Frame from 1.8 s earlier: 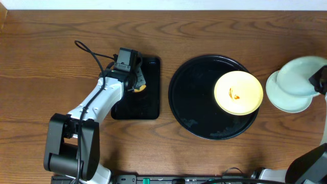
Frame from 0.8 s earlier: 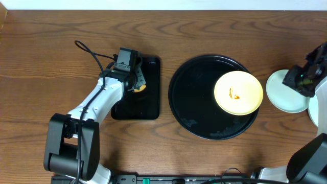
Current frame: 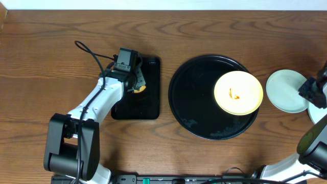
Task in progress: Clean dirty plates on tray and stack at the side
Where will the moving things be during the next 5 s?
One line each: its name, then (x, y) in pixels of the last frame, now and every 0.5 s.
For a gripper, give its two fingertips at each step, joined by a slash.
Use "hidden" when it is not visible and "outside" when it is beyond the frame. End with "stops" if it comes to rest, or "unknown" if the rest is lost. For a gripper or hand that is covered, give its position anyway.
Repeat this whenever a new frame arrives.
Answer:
yellow plate: (239, 93) (239, 93) (239, 93) (239, 93) (238, 93) (234, 95) (234, 95) (234, 95) (234, 95) (226, 93) (213, 95)
pale green plate: (326, 109) (326, 109) (324, 100) (314, 90) (283, 79) (283, 84) stops
pale green plate: (289, 91) (289, 91) (285, 88) (282, 86) (282, 85) (282, 85) hidden hidden hidden hidden hidden
green and orange sponge: (139, 84) (139, 84) (139, 84) (139, 84) (139, 84) (139, 84) (139, 84) (139, 84) (139, 85) (138, 85) (162, 86)
robot's left gripper: (134, 81)/(135, 81) (134, 81)/(135, 81) (134, 81)/(135, 81) (134, 81)/(135, 81) (134, 81)/(135, 81) (134, 81)/(135, 81) (134, 81)/(135, 81) (134, 81)/(135, 81) (134, 82)/(135, 82) (134, 82)/(135, 82) (149, 76)/(150, 76)
robot's right gripper: (309, 96)/(318, 103) (308, 101)/(314, 105) (305, 100)/(305, 100) (300, 68)/(300, 68) (277, 65)/(283, 66) (258, 81)/(267, 84) (251, 97)/(258, 99) (249, 102)/(256, 105) (249, 104)/(255, 106) (248, 101)/(248, 101) (224, 99)/(224, 99)

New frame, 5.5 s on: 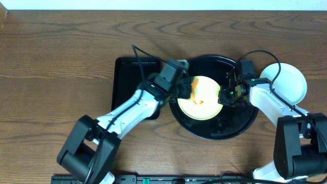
yellow plate: (200, 98) (200, 98) (200, 98) (200, 98) (200, 98) (200, 98) (200, 98) (200, 97) (203, 95) (213, 87) (223, 79)
green and orange sponge: (192, 88) (210, 101) (193, 91) (182, 72) (173, 76) (163, 80) (155, 83) (151, 85) (148, 85) stops
robot's left gripper: (189, 87)/(189, 87) (207, 101)/(208, 101) (188, 91)/(188, 91) (176, 71)/(177, 71) (147, 75)/(148, 75) (139, 83)/(140, 82) (155, 84)/(156, 83) (145, 84)/(146, 83) (142, 85)/(147, 84) (136, 83)/(143, 81) (136, 84)/(143, 82)
robot's right gripper: (222, 100)/(222, 100) (222, 100)/(222, 100) (222, 101)/(222, 101) (222, 101)/(222, 101) (222, 101)/(222, 101) (222, 102)/(222, 102) (222, 102)/(222, 102) (222, 102)/(222, 102) (221, 96)/(221, 96) (225, 87)/(225, 87) (233, 81)/(233, 81)

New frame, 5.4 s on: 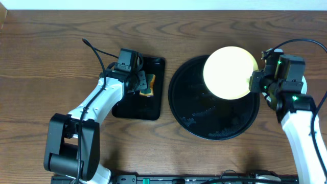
yellow plate: (230, 73) (231, 74) (232, 76) (241, 75) (264, 75) (287, 76) (283, 84) stops
robot's left gripper: (136, 84)/(143, 82) (135, 84)/(143, 82) (135, 84)/(143, 82) (135, 84)/(144, 82) (135, 84)/(143, 82) (135, 84)/(143, 82) (133, 84)/(144, 82) (109, 95)/(125, 90) (92, 101)/(111, 94) (90, 109)/(111, 102) (91, 109)/(112, 102)
robot's right gripper: (257, 72)/(257, 72) (251, 70)/(251, 70) (254, 70)/(254, 70) (257, 70)/(257, 70) (288, 82)/(288, 82) (314, 89)/(314, 89) (287, 84)/(298, 93) (250, 94)/(270, 101) (254, 92)/(282, 97) (254, 104)/(283, 109) (253, 109)/(282, 115)

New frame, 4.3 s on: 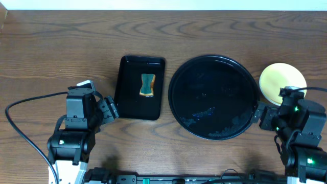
robot's right gripper: (254, 102)/(283, 107) (254, 106)/(283, 111) (258, 96)/(288, 101) (255, 93)/(289, 93) (243, 104)/(272, 103) stops

